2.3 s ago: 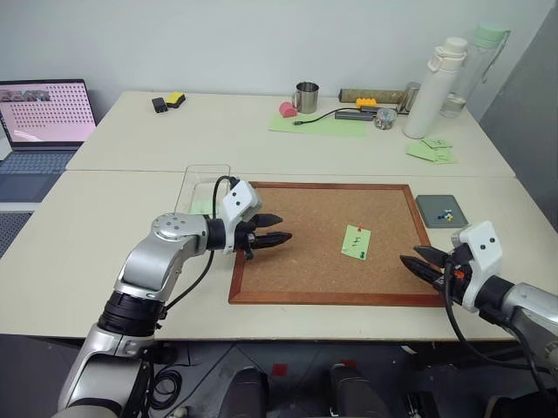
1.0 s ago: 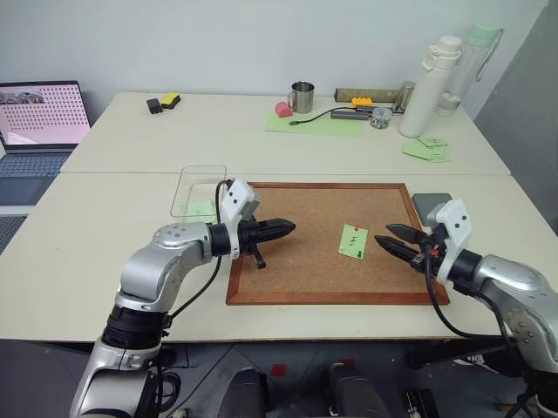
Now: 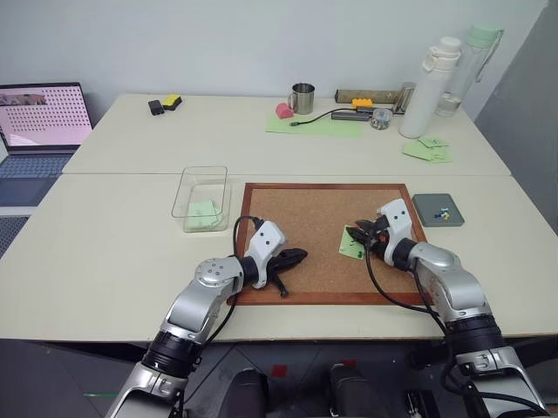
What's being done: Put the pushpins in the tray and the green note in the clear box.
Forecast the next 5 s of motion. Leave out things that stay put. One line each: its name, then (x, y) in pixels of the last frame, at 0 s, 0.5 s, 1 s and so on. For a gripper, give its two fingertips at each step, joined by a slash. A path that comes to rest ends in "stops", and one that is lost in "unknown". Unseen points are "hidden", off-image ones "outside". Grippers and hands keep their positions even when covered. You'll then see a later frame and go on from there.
right gripper: (346, 228)/(356, 221) (351, 223)/(355, 220) (353, 220)/(356, 218) (352, 222)/(355, 219) (353, 218)/(355, 215) (361, 209)/(363, 206) (393, 188)/(396, 185) (407, 190)/(410, 188) (421, 192)/(424, 190) stops

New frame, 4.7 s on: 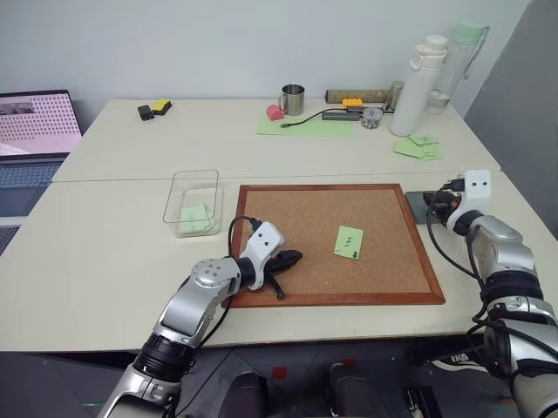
right gripper: (423, 194)/(425, 192) (423, 196)/(426, 193) (426, 185)/(439, 185) (426, 185)/(440, 184) (406, 195)/(417, 189) (363, 225)/(373, 218) (337, 255)/(346, 246) (343, 253)/(352, 246) (345, 253)/(348, 249) (343, 239)/(345, 236) (376, 208)/(378, 206)

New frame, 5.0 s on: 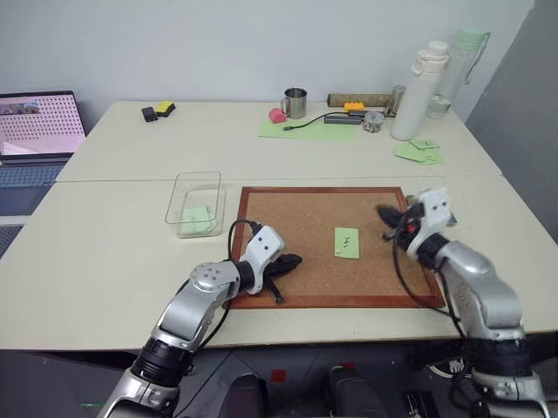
left gripper: (303, 259)/(301, 257) (302, 261)/(300, 259) (299, 262)/(298, 259) (300, 262)/(298, 259) (300, 262)/(298, 259) (300, 262)/(298, 259) (327, 256)/(319, 237) (322, 258)/(312, 233) (310, 254)/(304, 248) (307, 258)/(305, 255) (307, 258)/(305, 255)
right gripper: (376, 208)/(378, 206) (429, 199)/(432, 197) (426, 196)/(429, 194) (423, 201)/(427, 198) (420, 202)/(434, 196) (418, 192)/(432, 187) (358, 257)/(370, 247) (353, 254)/(365, 246) (334, 249)/(344, 241) (330, 251)/(341, 242) (331, 249)/(334, 246)

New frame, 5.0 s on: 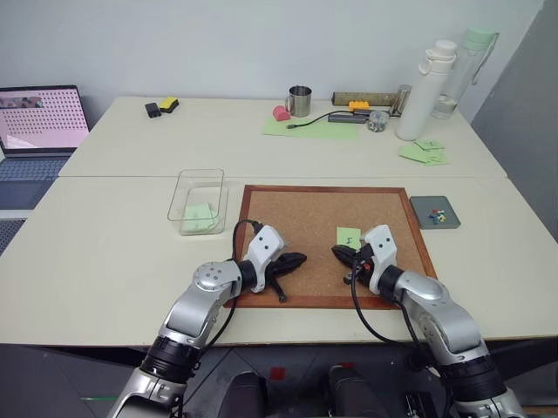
green note: (349, 243) (356, 232) (360, 229) (338, 219) (333, 215) (342, 216) (359, 218) (367, 220) (366, 222) (364, 224) (341, 207)
left gripper: (307, 258)/(305, 255) (309, 259)/(307, 256) (332, 226)/(330, 223) (347, 231)/(344, 228) (343, 226)/(341, 224) (351, 226)/(349, 223) (367, 226)/(364, 224) (374, 227)/(371, 224) (372, 229)/(369, 226) (370, 230)/(367, 228) (347, 213)/(345, 210)
right gripper: (331, 249)/(334, 246) (340, 235)/(342, 232) (344, 247)/(346, 244) (330, 248)/(330, 245) (325, 245)/(326, 242) (360, 231)/(362, 227) (420, 207)/(422, 204) (440, 198)/(442, 195) (436, 199)/(439, 196) (432, 200)/(435, 197) (420, 201)/(431, 193)

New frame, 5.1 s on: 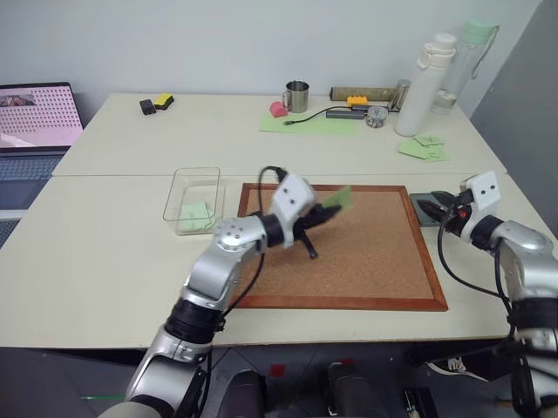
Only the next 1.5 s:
green note: (336, 202) (187, 152) (189, 176) (202, 207)
left gripper: (342, 208)/(339, 206) (192, 157)/(189, 156) (196, 173)/(188, 172) (226, 173)/(200, 168)
right gripper: (417, 201)/(431, 192) (331, 222)/(342, 207) (321, 220)/(334, 206) (330, 219)/(343, 205)

